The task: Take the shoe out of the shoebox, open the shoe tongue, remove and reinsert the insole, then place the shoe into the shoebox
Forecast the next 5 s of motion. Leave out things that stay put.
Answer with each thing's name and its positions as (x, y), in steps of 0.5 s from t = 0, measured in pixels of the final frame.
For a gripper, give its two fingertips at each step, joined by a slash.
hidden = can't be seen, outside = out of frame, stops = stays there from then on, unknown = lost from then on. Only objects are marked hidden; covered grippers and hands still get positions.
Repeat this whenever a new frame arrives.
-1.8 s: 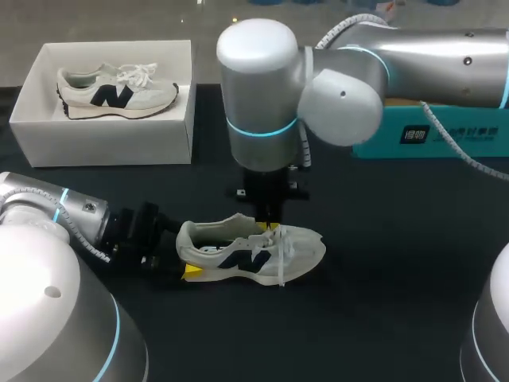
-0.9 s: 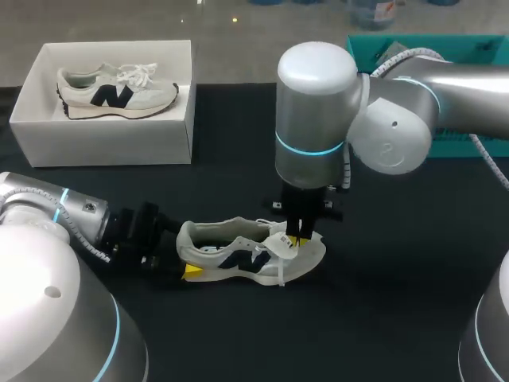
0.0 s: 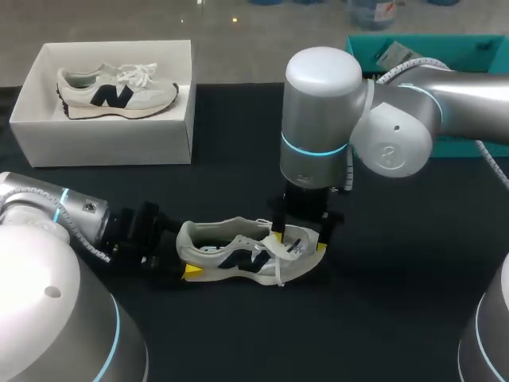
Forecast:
robot's right gripper: (284, 242)/(315, 249) (265, 218)/(309, 226) (239, 200)/(286, 201) (234, 196)/(279, 191) (217, 210)/(254, 187) (232, 225)/(253, 191) (220, 217)/(230, 191) (225, 206)/(225, 205) (222, 216)/(222, 216) (226, 239)/(226, 239) (230, 250)/(230, 250)

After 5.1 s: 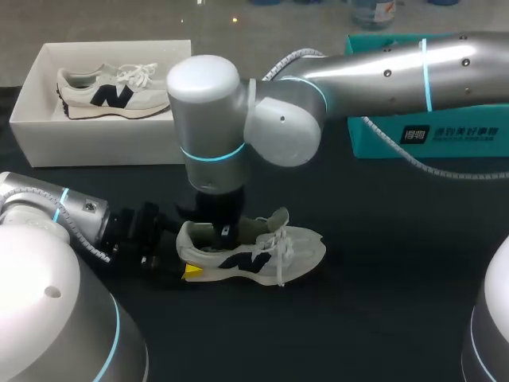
black insole with white logo: (251, 255) (251, 255) (251, 255) (251, 256) (251, 257) (251, 255) (252, 252) (252, 248) (252, 244) (252, 242) (244, 236)
robot's right gripper: (231, 252)/(231, 252) (235, 246)/(235, 246) (234, 252)/(236, 242) (232, 260)/(235, 250) (235, 254)/(235, 253) (235, 255)/(235, 255) (235, 245)/(235, 245) (239, 237)/(239, 237) (237, 223)/(237, 223) (242, 226)/(242, 226) (237, 220)/(237, 220)

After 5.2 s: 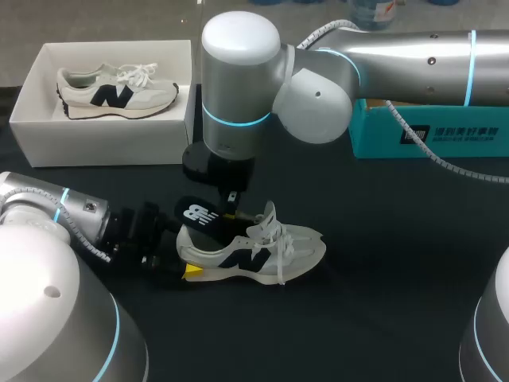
black insole with white logo: (239, 232) (234, 233) (234, 233) (231, 231) (223, 223) (215, 200) (216, 174) (217, 167) (214, 162) (216, 154) (236, 151)
robot's right gripper: (230, 217)/(230, 217) (219, 220)/(220, 215) (223, 223)/(225, 215) (218, 225)/(219, 224) (210, 211)/(210, 210) (205, 184)/(205, 184) (203, 155)/(203, 154) (205, 149)/(205, 149) (205, 149)/(205, 149) (199, 134)/(199, 134) (229, 132)/(229, 131)

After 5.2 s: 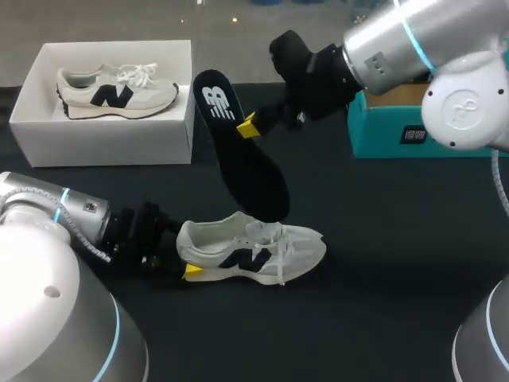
black insole with white logo: (243, 150) (270, 160) (282, 166) (294, 168) (312, 169) (323, 176) (319, 178) stops
robot's right gripper: (239, 132)/(240, 131) (269, 140)/(270, 140) (287, 150)/(288, 149) (293, 156)/(293, 156) (316, 139)/(316, 139) (331, 151)/(331, 151) (323, 153)/(324, 153) stops

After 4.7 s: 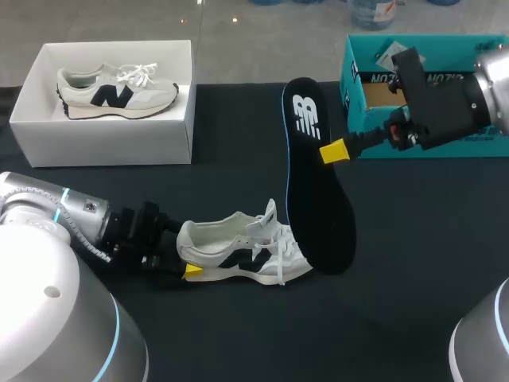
robot's left gripper: (205, 242)/(201, 271) (204, 240)/(200, 272) (202, 236)/(197, 270) (201, 236)/(197, 270) (200, 233)/(196, 268) (200, 225)/(194, 261) (201, 221)/(194, 257) (197, 216)/(191, 252) (189, 212)/(186, 248) (188, 212)/(185, 249) (204, 202)/(199, 239)

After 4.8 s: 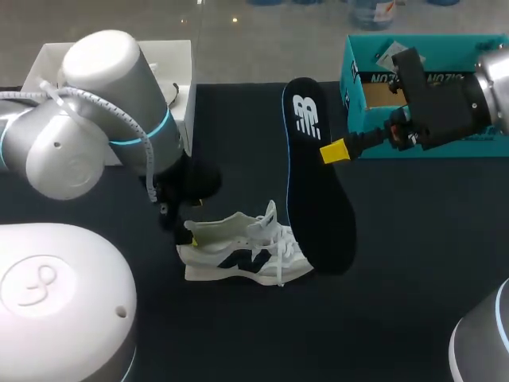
white sneaker: (251, 251) (251, 251) (251, 251) (251, 251) (251, 251) (249, 238) (243, 223) (254, 223) (253, 215) (257, 214) (261, 219)
robot's left gripper: (196, 208)/(191, 245) (222, 194)/(220, 230) (238, 197)/(238, 230) (245, 219)/(244, 227) (244, 225)/(244, 227) (245, 216)/(244, 218) (244, 200)/(242, 201) (257, 203)/(254, 203) (263, 197)/(260, 197) (266, 194)/(264, 194) (274, 204)/(271, 204)

